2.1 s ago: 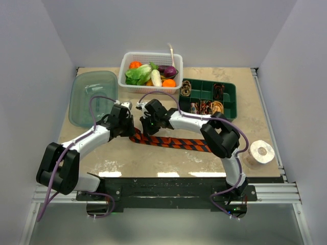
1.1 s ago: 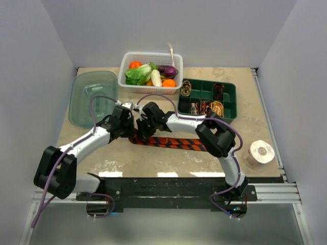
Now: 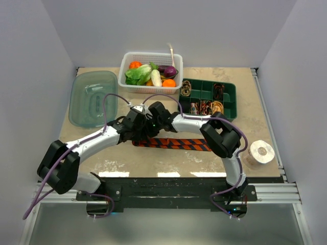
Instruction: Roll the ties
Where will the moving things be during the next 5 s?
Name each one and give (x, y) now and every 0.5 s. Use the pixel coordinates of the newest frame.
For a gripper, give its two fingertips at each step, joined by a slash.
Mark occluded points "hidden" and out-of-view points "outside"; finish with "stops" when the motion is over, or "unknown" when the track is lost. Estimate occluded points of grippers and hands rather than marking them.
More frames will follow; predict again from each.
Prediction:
robot's left gripper: (135, 136)/(138, 136) (136, 136)/(139, 137) (139, 138)/(143, 138) (144, 139)/(149, 140) (148, 139)/(157, 142) (144, 132)/(156, 135) (134, 131)/(144, 129) (136, 136)/(145, 134) (137, 142)/(146, 139) (141, 140)/(147, 138) (144, 139)/(147, 139)
robot's right gripper: (141, 139)/(141, 139) (153, 134)/(153, 134) (158, 130)/(158, 130) (159, 129)/(159, 129) (159, 130)/(159, 130) (158, 126)/(158, 126) (148, 136)/(148, 136) (150, 138)/(150, 138) (153, 140)/(153, 140) stops

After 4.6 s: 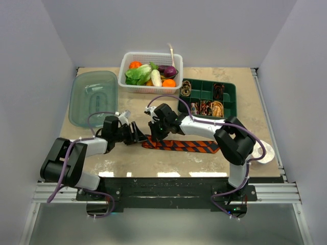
orange and navy striped tie: (180, 145) (180, 145) (178, 145) (172, 143) (166, 141) stops
robot's left gripper: (142, 140)/(148, 138) (145, 139)/(147, 138) (143, 138)/(144, 138) (134, 134)/(136, 133) (132, 135)/(134, 135) (134, 134)/(136, 134) (136, 134)/(139, 134) (138, 134)/(140, 135) (139, 135)/(141, 136) (143, 138)/(145, 139) (144, 137)/(154, 140)
robot's right gripper: (153, 140)/(153, 140) (153, 140)/(153, 140) (150, 136)/(150, 136) (148, 135)/(148, 135) (144, 135)/(144, 135) (141, 138)/(141, 138) (140, 139)/(140, 139) (141, 139)/(141, 139) (148, 135)/(148, 135) (154, 132)/(154, 132) (155, 133)/(155, 133)

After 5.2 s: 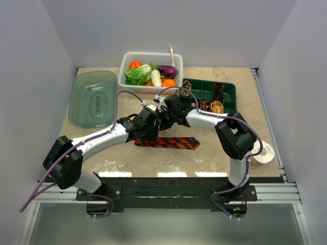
robot's left gripper: (143, 134)/(155, 137) (130, 134)/(142, 132) (129, 137)/(139, 134) (133, 140)/(141, 137) (137, 140)/(144, 137) (141, 141)/(144, 139) (141, 140)/(143, 139) (140, 139)/(142, 138) (140, 139)/(142, 138) (139, 137)/(142, 136) (137, 136)/(140, 135)
robot's right gripper: (155, 130)/(155, 130) (148, 131)/(148, 131) (144, 136)/(144, 136) (147, 137)/(147, 137) (148, 137)/(148, 137) (149, 137)/(149, 137) (150, 136)/(150, 136) (152, 135)/(152, 135) (159, 139)/(159, 139) (159, 139)/(159, 139) (154, 133)/(154, 133)

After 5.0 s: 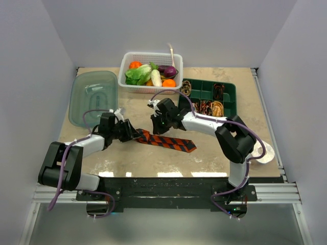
orange and navy striped tie: (165, 141) (166, 141) (165, 139) (164, 138) (163, 137) (158, 137) stops
robot's left gripper: (137, 136)/(140, 135) (139, 135)/(143, 135) (138, 135)/(142, 134) (139, 133)/(143, 133) (138, 132)/(142, 132) (133, 132)/(138, 132) (134, 134)/(138, 135) (138, 135)/(144, 137) (141, 136)/(152, 140) (136, 124)/(153, 126) (124, 132)/(139, 128)
robot's right gripper: (154, 133)/(154, 133) (149, 138)/(149, 138) (148, 138)/(148, 138) (146, 138)/(146, 138) (145, 139)/(145, 139) (154, 129)/(154, 129) (161, 127)/(161, 127) (162, 127)/(162, 127) (163, 127)/(163, 127) (159, 129)/(159, 129) (145, 130)/(145, 130)

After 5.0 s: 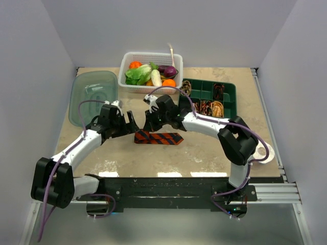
orange and navy striped tie: (158, 138) (158, 138) (158, 138) (159, 138) (160, 138) (160, 137) (159, 135) (156, 134) (153, 134) (149, 132) (148, 132)
robot's left gripper: (124, 133)/(139, 129) (126, 134)/(139, 130) (129, 137)/(141, 133) (134, 136)/(145, 133) (141, 138)/(147, 136) (143, 137)/(146, 136) (142, 133)/(145, 132) (141, 131)/(145, 131) (137, 129)/(141, 129) (133, 127)/(138, 127) (133, 127)/(138, 128)
robot's right gripper: (144, 129)/(144, 129) (143, 133)/(143, 133) (146, 134)/(146, 134) (150, 134)/(150, 134) (152, 135)/(152, 135) (152, 135)/(152, 135) (153, 135)/(153, 135) (155, 133)/(155, 133) (154, 132)/(154, 131) (152, 135)/(152, 135) (146, 134)/(146, 134)

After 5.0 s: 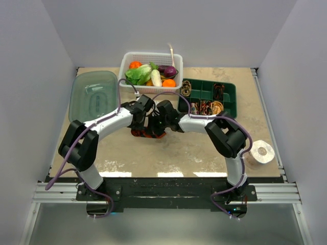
orange and navy striped tie: (148, 132) (149, 133) (144, 132) (143, 132) (144, 132) (146, 129) (146, 129) (147, 127) (148, 123) (150, 121) (151, 121)
robot's left gripper: (133, 127)/(138, 128) (135, 128)/(140, 129) (130, 128)/(135, 129) (132, 127)/(137, 129) (137, 128)/(146, 132) (140, 116)/(154, 119) (124, 122)/(138, 120) (128, 126)/(142, 123) (131, 125)/(143, 122) (134, 123)/(146, 119) (136, 123)/(146, 119)
robot's right gripper: (146, 134)/(146, 134) (142, 135)/(142, 135) (159, 122)/(159, 122) (165, 121)/(165, 121) (166, 122)/(166, 122) (162, 120)/(162, 120) (143, 125)/(143, 125) (145, 126)/(145, 126) (150, 122)/(150, 122) (148, 117)/(148, 117) (147, 114)/(147, 114)

